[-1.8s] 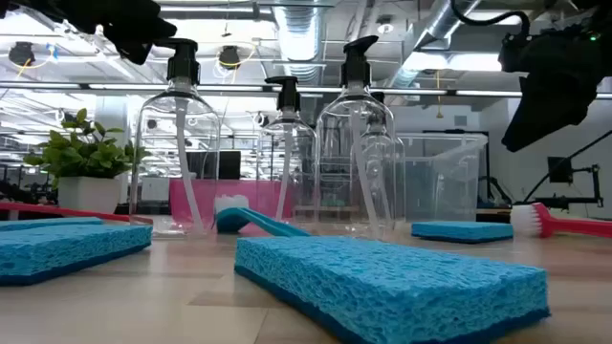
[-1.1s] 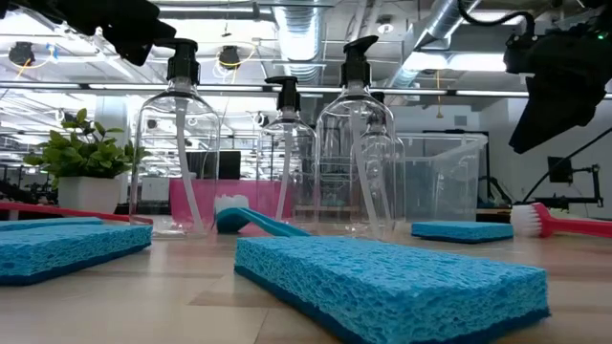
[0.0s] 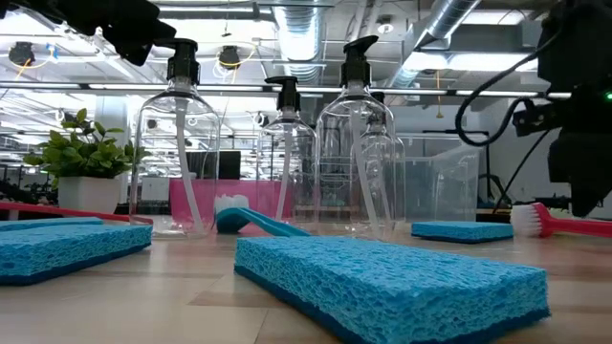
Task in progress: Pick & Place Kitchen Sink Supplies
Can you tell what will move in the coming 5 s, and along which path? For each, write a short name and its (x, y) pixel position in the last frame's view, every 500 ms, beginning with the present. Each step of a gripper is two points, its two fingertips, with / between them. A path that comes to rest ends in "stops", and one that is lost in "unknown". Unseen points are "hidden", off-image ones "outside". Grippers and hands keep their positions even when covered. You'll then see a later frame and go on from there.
yellow-green dish brush: hidden hidden hidden (569, 212) (564, 206) (553, 209) (542, 211) (531, 214) stops
blue sponge: (462, 231) (462, 231) (462, 231) (462, 231) (462, 231) (467, 233) (472, 234) (477, 235) stops
right gripper: (575, 213)/(581, 217) (582, 223)/(593, 227) (587, 231)/(602, 235) (583, 222)/(593, 225) (575, 213)/(582, 217) (557, 177)/(564, 181) (539, 140)/(545, 144) (521, 104)/(526, 108) (497, 159)/(504, 172) (495, 193)/(505, 209) (498, 214)/(508, 227)

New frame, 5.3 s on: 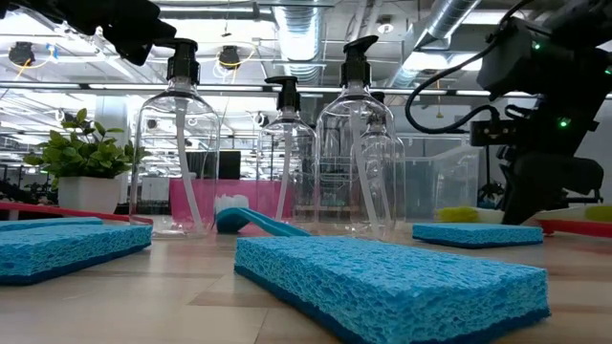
yellow-green dish brush: (534, 214) (529, 205) (540, 134) (498, 74) (441, 44) (406, 102) (405, 134) (395, 176) (391, 188) stops
right gripper: (499, 220)/(507, 226) (499, 212)/(507, 219) (523, 141)/(532, 146) (477, 75)/(484, 80) (412, 35)/(418, 40) (381, 90)/(389, 95) (379, 110)/(392, 119) (383, 92)/(404, 115) (423, 104)/(441, 126) (477, 136)/(493, 153) (531, 169)/(545, 179)

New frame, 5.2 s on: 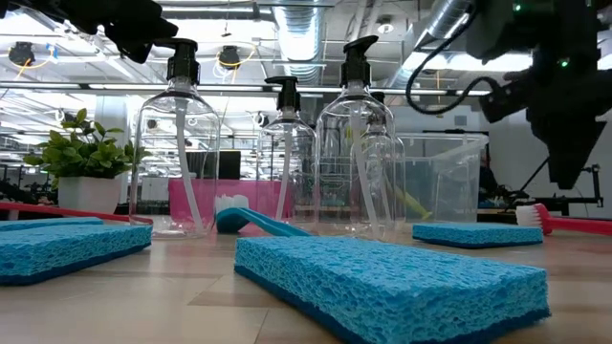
red dish brush: (571, 223) (571, 223) (570, 223) (569, 220) (570, 192) (543, 143) (480, 92) (444, 43) (442, 75) (440, 93) (435, 98)
right gripper: (553, 182)/(566, 190) (576, 208)/(588, 219) (596, 230)/(606, 242) (601, 230)/(607, 237) (601, 198)/(607, 205) (551, 147)/(558, 155) (465, 88)/(470, 94) (435, 38)/(441, 43) (421, 58)/(429, 62) (416, 74)/(423, 78) (412, 79)/(420, 82)

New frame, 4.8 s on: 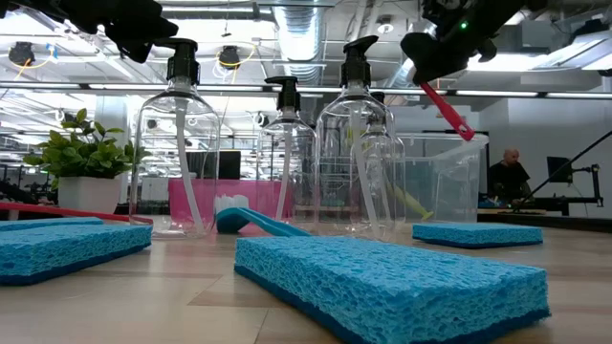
red dish brush: (438, 98) (432, 97) (426, 144) (423, 185) (424, 198) stops
clear pump bottle: (176, 148) (176, 148) (176, 148) (176, 148) (171, 150) (146, 160) (126, 184) (126, 190) (130, 192) stops
teal dish brush: (260, 220) (260, 220) (260, 220) (260, 220) (263, 220) (275, 220) (283, 221) stops
blue sponge: (59, 251) (59, 251) (59, 251) (59, 251) (59, 251) (59, 251) (49, 253) stops
left gripper: (142, 63)/(128, 56) (142, 63)/(128, 56) (142, 63)/(128, 56) (142, 63)/(127, 56) (140, 58)/(122, 50) (124, 30)/(111, 27) (133, 26)/(121, 22) (110, 80)/(96, 75) (76, 147)/(62, 142) (50, 200)/(23, 195) (54, 208)/(24, 205)
right gripper: (413, 80)/(420, 84) (411, 77)/(421, 80) (411, 78)/(429, 79) (412, 62)/(428, 63) (416, 37)/(426, 41) (433, 24)/(438, 30) (438, 20)/(442, 28) (441, 30)/(446, 38) (445, 44)/(450, 50) (444, 62)/(449, 69) (442, 75)/(448, 82)

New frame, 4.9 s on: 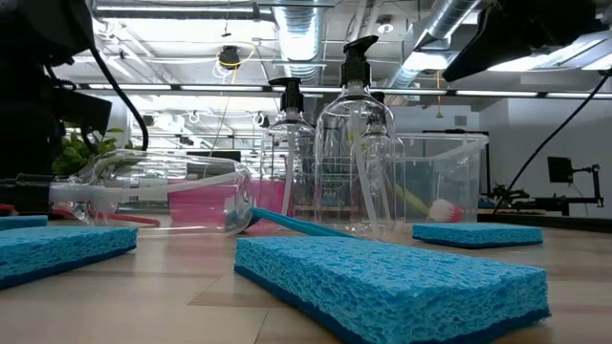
red dish brush: (65, 213) (65, 213) (65, 213) (71, 211) (73, 206) (73, 190) (81, 174) hidden hidden hidden hidden
left gripper: (53, 215)/(19, 212) (59, 178)/(43, 176) (50, 216)/(27, 214) (44, 214)/(34, 214) (44, 209)/(34, 209) (57, 191)/(47, 191) (72, 177)/(63, 177) outside outside outside outside

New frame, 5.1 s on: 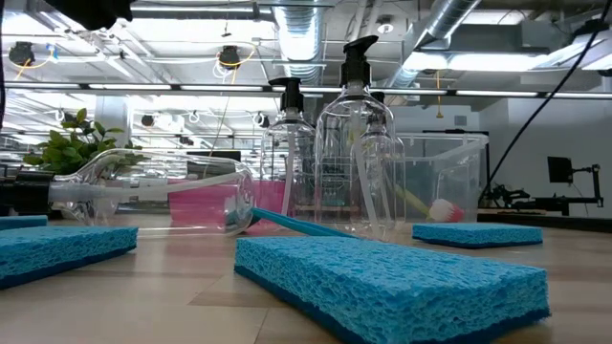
red dish brush: hidden (323, 3) (321, 1) (320, 2) (311, 3) (296, 5) (281, 7) (284, 7) (300, 6) (316, 8) (339, 19)
left gripper: outside (172, 35)/(150, 39) (177, 39)/(151, 42) (175, 41)/(149, 43) (165, 40)/(143, 39) stops
right gripper: outside (277, 5)/(286, 7) outside outside (277, 8)/(290, 17) (277, 16)/(290, 25) (277, 25)/(290, 32) (277, 29)/(289, 36) stops

